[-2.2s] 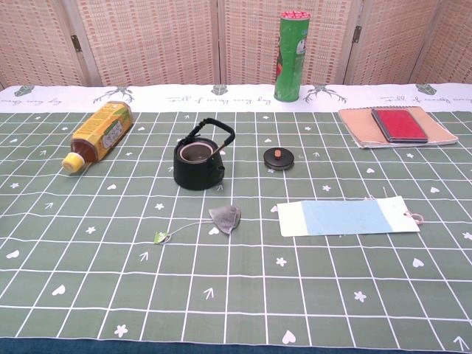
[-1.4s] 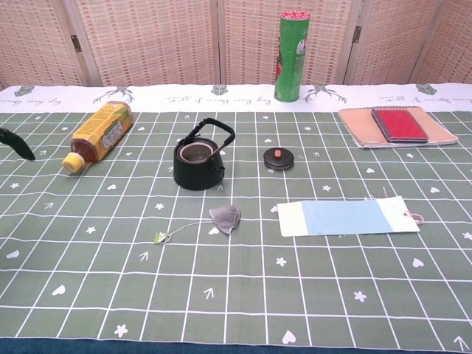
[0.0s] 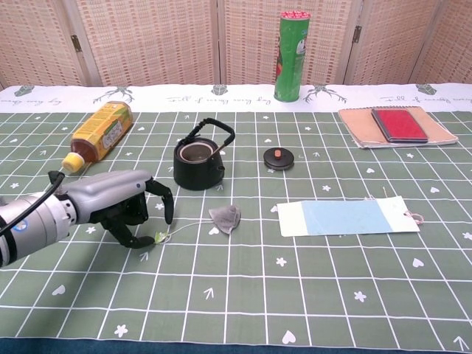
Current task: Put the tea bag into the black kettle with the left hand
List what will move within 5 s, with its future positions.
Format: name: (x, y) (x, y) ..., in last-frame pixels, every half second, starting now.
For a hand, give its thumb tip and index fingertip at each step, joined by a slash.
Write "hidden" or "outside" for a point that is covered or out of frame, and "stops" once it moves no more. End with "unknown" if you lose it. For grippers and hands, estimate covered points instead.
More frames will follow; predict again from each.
tea bag: (225, 218) (225, 218) (225, 218) (225, 218) (225, 218) (225, 218) (221, 216) (209, 211) (198, 194) (217, 158) (222, 134)
left robot hand: (154, 240)/(169, 223) (157, 240)/(170, 228) (158, 245)/(171, 232) (159, 244)/(166, 236) (151, 237)/(151, 231) (145, 213)/(146, 208) (147, 174)/(147, 171) (158, 142)/(159, 139) (183, 109)/(184, 106) (207, 70)/(209, 67) (213, 48)/(215, 45)

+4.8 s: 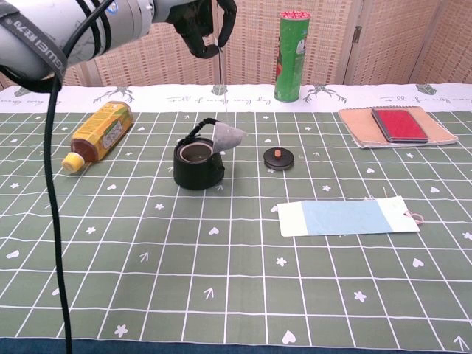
tea bag: (226, 137) (212, 136) (199, 143) (197, 150) (196, 152) (196, 152) (196, 152) (196, 153) (196, 161) (197, 162) (200, 164)
left robot hand: (218, 49)/(221, 46) (204, 50)/(206, 47) (183, 72)/(185, 69) (157, 115)/(159, 112) (134, 163)/(156, 140) (141, 176)/(173, 127) (175, 171)/(201, 143) (175, 177)/(200, 151) (164, 188)/(192, 161) (175, 195)/(202, 161) (190, 148)/(225, 106)

